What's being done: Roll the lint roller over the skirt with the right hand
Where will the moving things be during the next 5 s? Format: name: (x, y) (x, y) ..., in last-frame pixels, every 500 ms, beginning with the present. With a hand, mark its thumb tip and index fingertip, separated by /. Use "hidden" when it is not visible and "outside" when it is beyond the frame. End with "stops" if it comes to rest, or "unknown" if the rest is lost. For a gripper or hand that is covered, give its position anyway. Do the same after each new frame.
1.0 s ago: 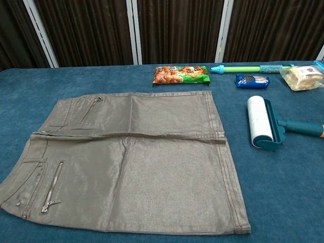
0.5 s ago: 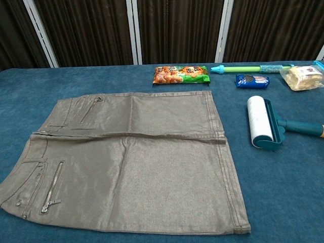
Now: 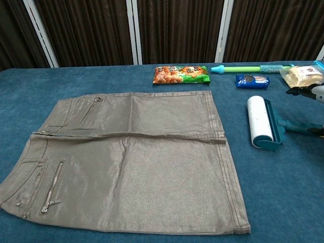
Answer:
teal lint roller: (277, 124) (277, 124) (276, 122) (269, 109) (251, 90) (190, 125) (173, 146) (205, 138) (219, 135) (173, 163) (171, 165)
right robot hand: (308, 130)/(294, 94) (305, 134)/(293, 108) (303, 131)/(296, 117) (298, 114)/(291, 106) (281, 92)/(275, 85) (223, 111)/(211, 107) (204, 125)/(190, 122) (232, 118)/(220, 117) (244, 115)/(233, 114) (201, 138)/(189, 136) (197, 141)/(185, 138)

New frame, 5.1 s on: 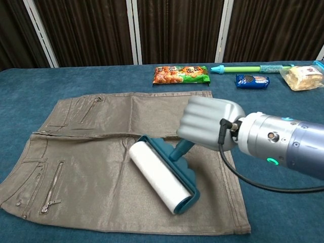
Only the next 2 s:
teal lint roller: (172, 165) (227, 137) (260, 127) (265, 128) (266, 128)
right robot hand: (198, 141)/(185, 138) (252, 117)/(241, 114) (295, 114)/(272, 102) (317, 100)/(288, 81) (323, 67)/(307, 62)

